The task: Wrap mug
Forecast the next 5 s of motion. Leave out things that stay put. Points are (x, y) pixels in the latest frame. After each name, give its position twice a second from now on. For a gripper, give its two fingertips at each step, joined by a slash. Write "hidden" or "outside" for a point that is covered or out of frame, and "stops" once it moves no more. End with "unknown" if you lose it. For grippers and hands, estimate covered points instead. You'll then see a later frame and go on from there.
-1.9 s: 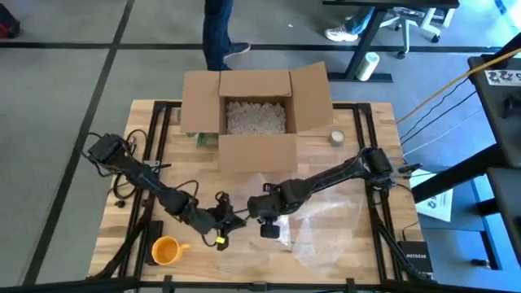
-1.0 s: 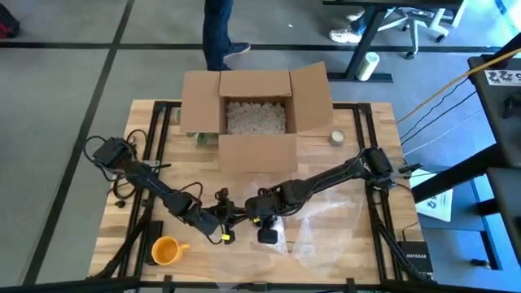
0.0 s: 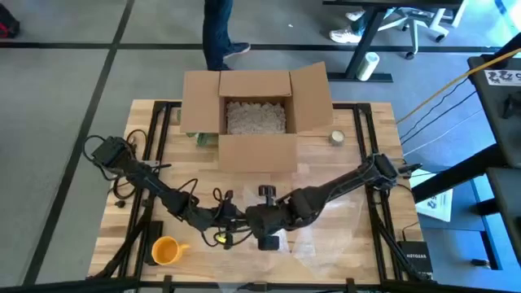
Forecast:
left gripper: (254, 222)/(253, 219) (252, 229)/(252, 226) (239, 229)/(239, 227) (241, 217)/(240, 214) (247, 215)/(246, 212) (250, 222)/(249, 218) (248, 223)/(247, 220) (249, 218)/(249, 215) (253, 213)/(252, 210) (254, 212)/(253, 208) (236, 209)/(236, 206)

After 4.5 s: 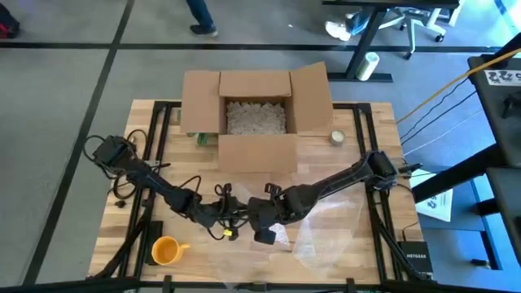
bubble wrap sheet: (246, 229) (245, 228) (243, 228) (242, 227) (242, 227) (242, 227) (246, 227) (251, 228) (256, 228) (259, 228) (261, 227)
left gripper: (254, 212)/(253, 208) (236, 209)/(236, 206) (219, 206)/(218, 203) (201, 203)/(200, 200) (197, 208)/(196, 202) (198, 212)/(197, 204) (211, 214)/(209, 208) (230, 215)/(230, 210) (249, 214)/(249, 209) (260, 210)/(260, 206) (263, 205)/(263, 201)

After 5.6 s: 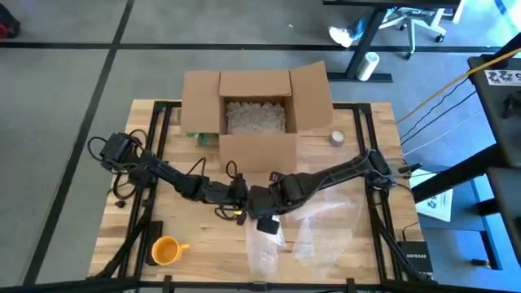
pink mug: hidden hidden hidden hidden hidden hidden hidden hidden (260, 218) (254, 210) (251, 207)
bubble wrap sheet: (264, 225) (264, 225) (263, 224) (263, 224) (264, 224) (264, 224) (262, 224) (260, 222) (260, 220) (252, 212) (249, 210)
left gripper: (268, 200)/(268, 196) (269, 199)/(269, 195) (269, 197)/(269, 193) (269, 196)/(268, 192) (265, 202)/(266, 197) (256, 208)/(257, 200) (241, 215)/(241, 206) (235, 219)/(235, 210) (234, 221)/(234, 212) (237, 229)/(239, 216) (239, 227)/(239, 214)
right gripper: (272, 213)/(274, 203) (270, 216)/(272, 206) (268, 222)/(269, 210) (265, 227)/(267, 214) (265, 228)/(265, 215) (264, 227)/(264, 215) (263, 225)/(263, 214) (261, 222)/(261, 212) (258, 218)/(260, 209) (252, 212)/(255, 203) (247, 209)/(252, 201)

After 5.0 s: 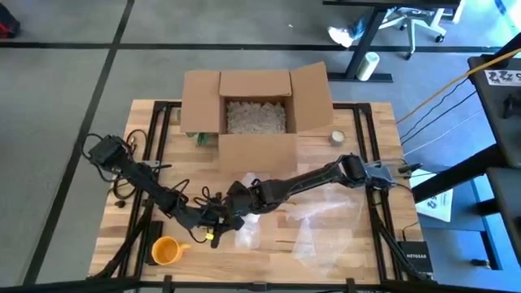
pink mug: (251, 207) (251, 205) (251, 204) (252, 202) (251, 202) (250, 204) (247, 202) (239, 198) (239, 197) hidden hidden
bubble wrap sheet: (249, 210) (249, 210) (249, 209) (248, 208) (248, 208) (249, 209) (246, 208) (235, 202) (235, 199) (237, 196) (240, 195)
left gripper: (239, 227)/(239, 214) (239, 225)/(239, 211) (241, 221)/(240, 209) (242, 217)/(240, 207) (241, 222)/(240, 213) (233, 235)/(233, 227) (229, 235)/(228, 227) (226, 227)/(224, 219) (224, 215)/(220, 205) (225, 208)/(222, 199) (230, 203)/(226, 194)
right gripper: (247, 209)/(252, 201) (249, 209)/(254, 200) (253, 211)/(258, 202) (259, 214)/(263, 205) (255, 211)/(260, 203) (251, 210)/(255, 202) (245, 207)/(250, 199) (235, 201)/(240, 194) (237, 201)/(242, 194) (240, 200)/(245, 193) (245, 199)/(250, 191)

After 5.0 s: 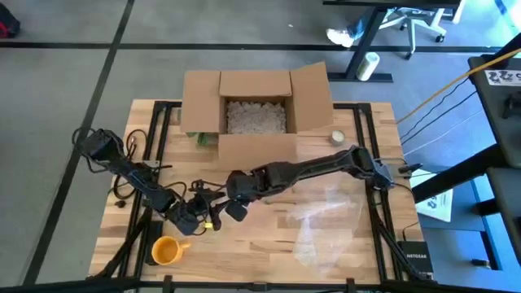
pink mug: hidden hidden hidden hidden hidden (254, 198) (255, 201) (252, 202) (252, 204) (249, 206) (247, 208)
bubble wrap sheet: (240, 195) (241, 195) (242, 196) (244, 197) (247, 197) (251, 199) (253, 203) (251, 203) (252, 207) (252, 209) (253, 211)
left gripper: (230, 203)/(226, 194) (231, 202)/(228, 193) (231, 201)/(228, 192) (229, 200)/(225, 193) (220, 210)/(219, 202) (214, 220)/(213, 211) (213, 223)/(212, 215) (217, 216)/(215, 208) (226, 211)/(224, 202) stops
right gripper: (245, 199)/(250, 191) (245, 199)/(249, 192) (245, 200)/(249, 193) (249, 200)/(251, 193) (250, 198)/(252, 191) (249, 198)/(252, 191) (248, 202)/(252, 195) (242, 203)/(247, 196) (242, 204)/(247, 197) (249, 207)/(254, 198) (256, 210)/(262, 200)

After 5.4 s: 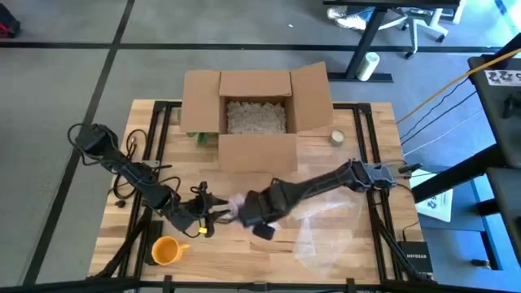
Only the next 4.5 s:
left gripper: (231, 211)/(229, 202) (230, 217)/(228, 209) (229, 222)/(228, 214) (230, 221)/(229, 213) (231, 219)/(230, 211) (232, 218)/(231, 210) stops
right gripper: (262, 212)/(268, 201) (269, 222)/(276, 212) (274, 230)/(282, 219) (274, 228)/(282, 214) (273, 226)/(283, 208) (271, 225)/(279, 209) (267, 223)/(272, 213) (264, 222)/(265, 217) (267, 218)/(269, 213) (268, 220)/(271, 215)

